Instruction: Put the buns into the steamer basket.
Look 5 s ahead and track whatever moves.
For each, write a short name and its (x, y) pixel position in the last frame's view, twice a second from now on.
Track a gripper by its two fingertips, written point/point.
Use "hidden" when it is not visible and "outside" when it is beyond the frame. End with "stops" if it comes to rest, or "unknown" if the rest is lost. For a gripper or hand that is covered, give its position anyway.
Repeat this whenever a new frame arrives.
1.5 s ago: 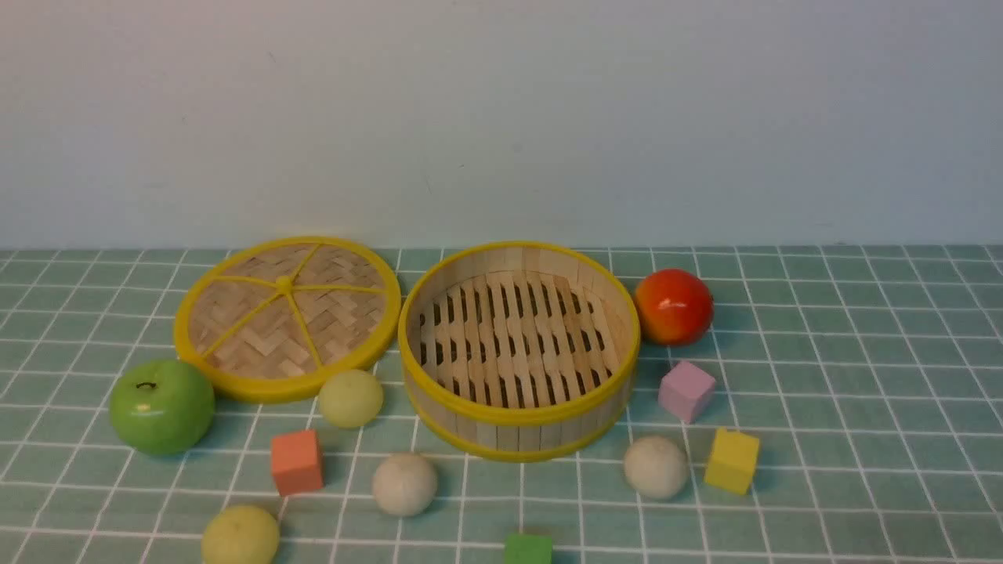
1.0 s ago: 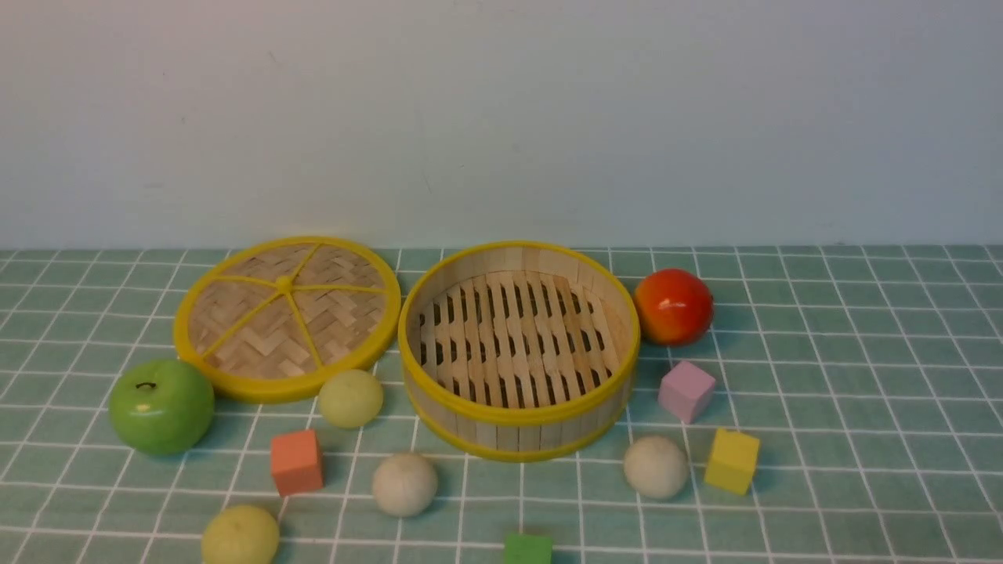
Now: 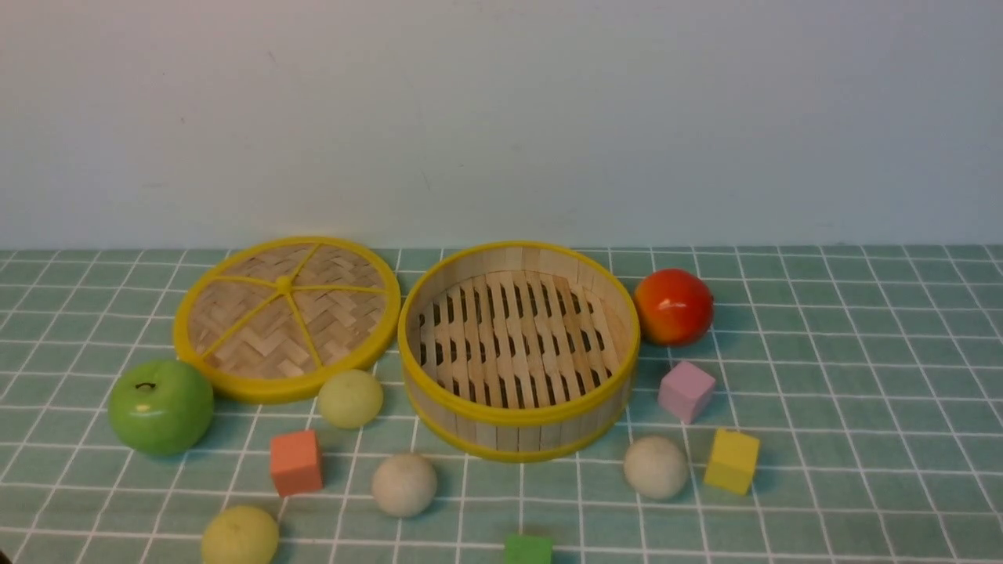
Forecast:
robot's left gripper: outside outside outside outside (64, 463)/(97, 450) (204, 491)/(235, 487) (209, 505)/(247, 499) (213, 508)/(250, 502) (217, 527)/(254, 521) (231, 524)/(247, 522) (234, 525)/(234, 525)

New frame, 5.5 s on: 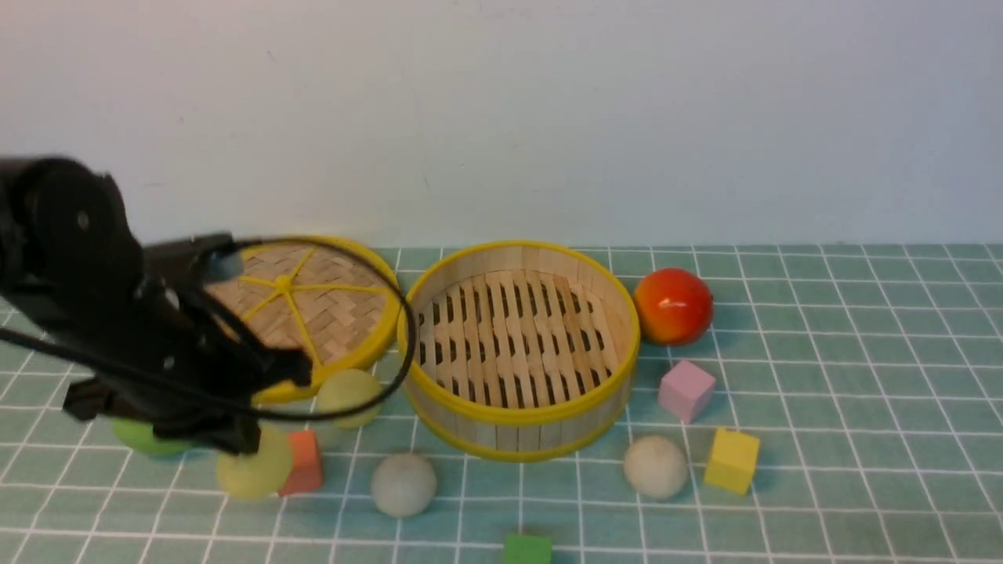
yellow bun: (254, 464) (431, 313) (462, 348) stops
yellow bun: (349, 398) (349, 398) (349, 398) (349, 398) (349, 398) (349, 398) (349, 398) (349, 400) (349, 401) (346, 403) (426, 288)
robot's left gripper: (244, 450)/(244, 450) (428, 296)/(429, 296) (458, 332)/(468, 331) (392, 276)/(450, 273) (216, 372)/(280, 369) (266, 374)/(322, 370) (328, 354)/(376, 354) (326, 383)/(371, 383) (342, 393)/(365, 392) (348, 393)/(348, 393) (380, 245)/(381, 245)

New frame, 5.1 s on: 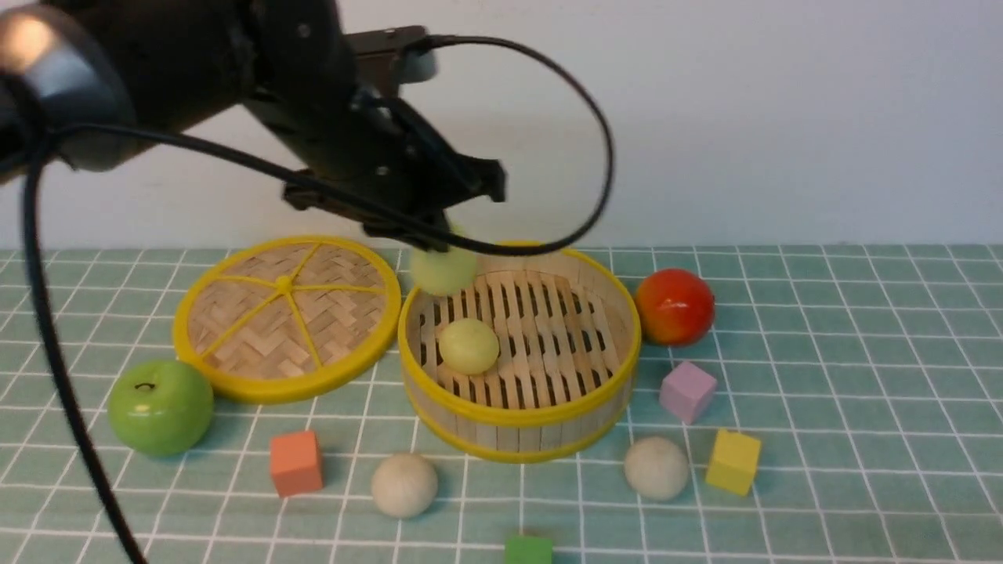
yellow bun: (444, 263) (585, 340) stops
white bun: (404, 484) (404, 484) (404, 484) (404, 484) (404, 484) (404, 484) (404, 484) (404, 487) (412, 395) (470, 330) (535, 282)
robot's left gripper: (444, 239)/(445, 239) (589, 323)/(592, 323) (544, 338)/(599, 339) (374, 189)/(441, 195) (266, 428)/(310, 427) (372, 463)/(408, 463) (398, 458)/(432, 460) (403, 474)/(424, 475) (410, 409)/(411, 409) (497, 215)/(497, 215) (540, 268)/(541, 268)

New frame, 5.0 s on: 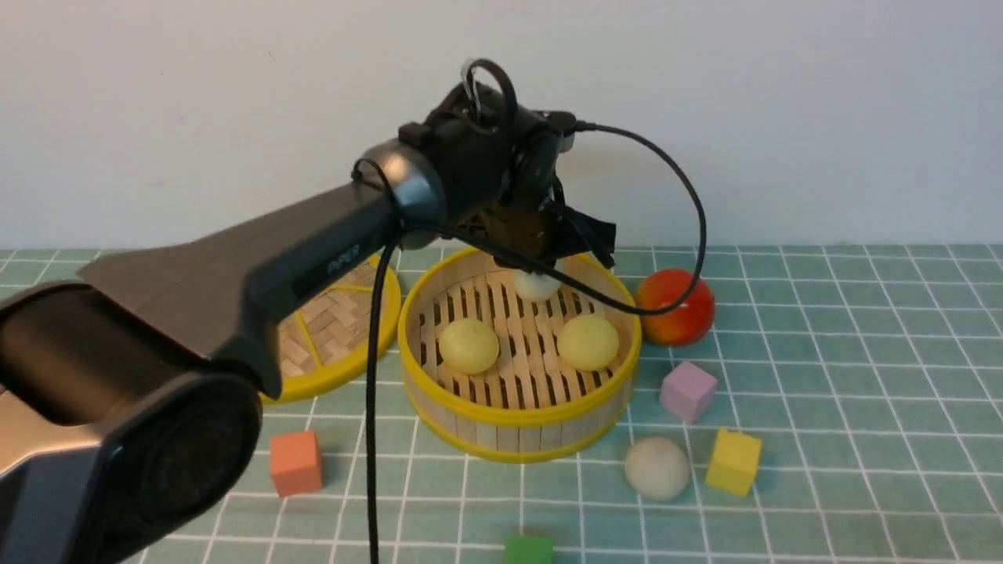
robot's left gripper: (541, 262)/(542, 262) (520, 279)/(551, 280) (429, 154)/(489, 161) (15, 42)/(15, 42) outside outside outside outside stops

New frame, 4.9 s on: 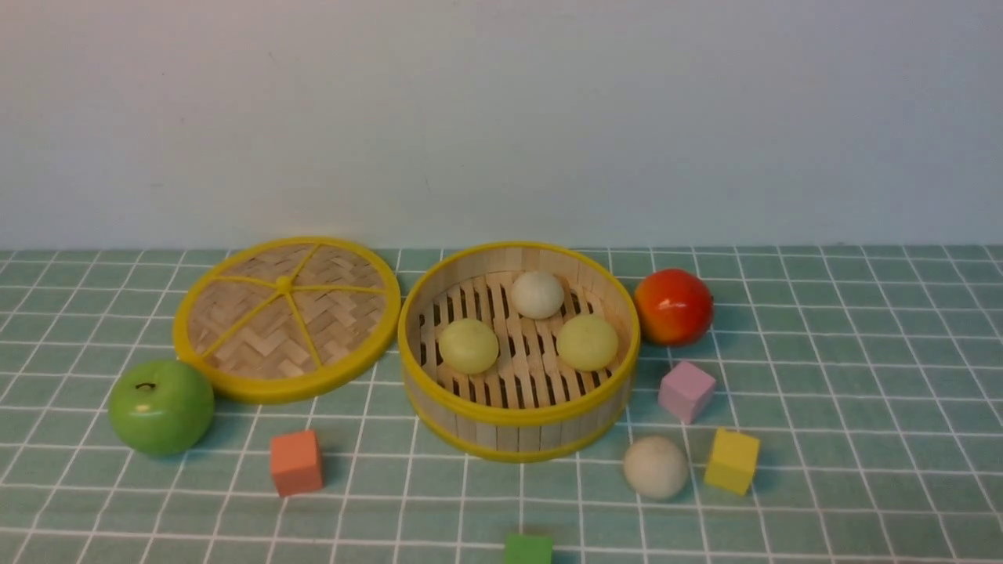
robot's right gripper: outside outside outside (906, 499)/(940, 502) (809, 412)/(838, 415) (778, 456)/(810, 453) (721, 408)/(751, 408) (656, 441)/(685, 436) (632, 458)/(660, 453) (636, 457)/(664, 452) (638, 450)/(666, 444)

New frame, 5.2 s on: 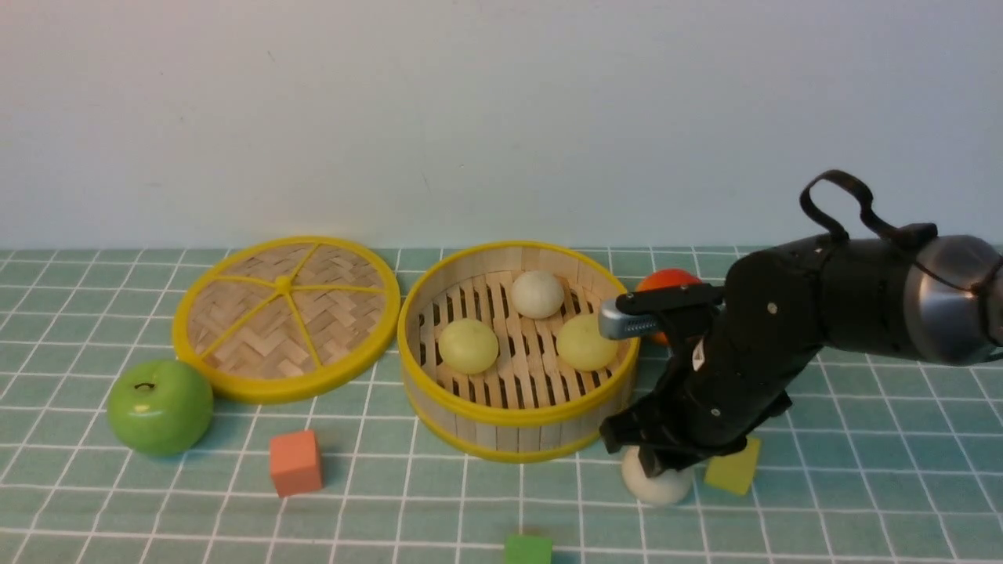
white bun: (657, 473) (657, 473) (622, 415) (537, 352) (533, 366) (531, 374) stops
robot's right gripper: (640, 467)/(667, 461) (653, 467)/(656, 466) (654, 374)/(657, 373) (537, 360)/(540, 359) (517, 352)/(560, 343) (685, 291)/(730, 279) (977, 490)/(977, 490) outside outside outside outside

